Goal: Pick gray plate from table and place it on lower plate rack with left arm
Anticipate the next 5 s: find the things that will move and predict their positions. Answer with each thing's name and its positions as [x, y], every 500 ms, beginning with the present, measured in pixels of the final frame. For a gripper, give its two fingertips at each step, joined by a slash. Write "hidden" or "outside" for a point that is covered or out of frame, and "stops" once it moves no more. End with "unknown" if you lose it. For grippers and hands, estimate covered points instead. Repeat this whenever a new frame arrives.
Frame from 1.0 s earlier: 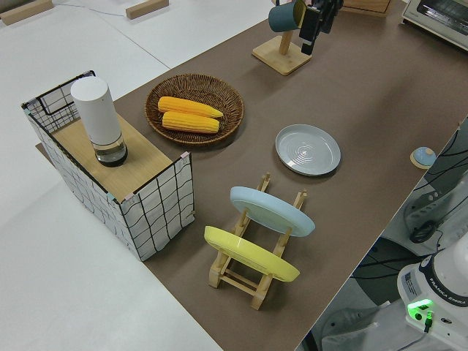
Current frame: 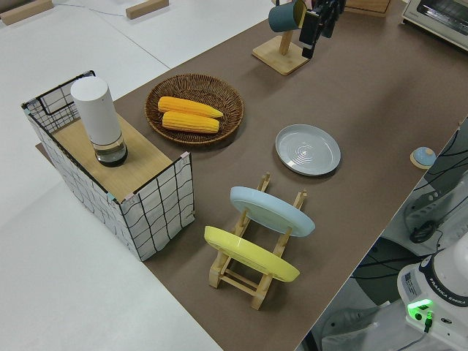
gray plate: [308, 150] [308, 150] [308, 150] [308, 150] [308, 150] [307, 150] [307, 149] [307, 148] [307, 147] [319, 112] [321, 104]
robot gripper: [307, 57]/[327, 36] [301, 97]/[319, 75] [296, 137]/[311, 115] [291, 175]/[304, 152] [295, 190]/[306, 167] [300, 183]/[305, 168] [302, 178]/[305, 169] [302, 176]/[305, 168] [302, 174]/[304, 167] [310, 130]/[312, 123] [311, 110]/[313, 104]

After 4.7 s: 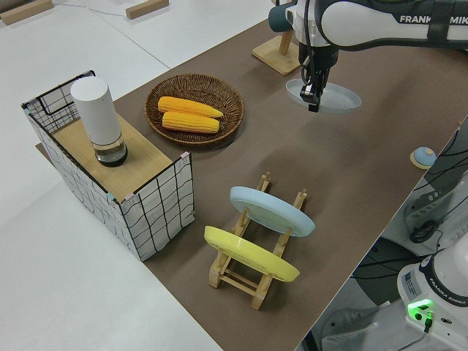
gray plate: [324, 97] [319, 107] [314, 118] [297, 134] [288, 151] [283, 169] [286, 174] [288, 179] stops
robot gripper: [313, 110]/[315, 104] [310, 110]/[313, 105] [307, 110]/[310, 105] [297, 120]/[300, 115] [292, 138]/[295, 133] [291, 158]/[294, 152] [293, 163]/[296, 157] [295, 162]/[300, 155] [299, 138]/[306, 130] [303, 114]/[313, 104] [306, 73]/[324, 57]

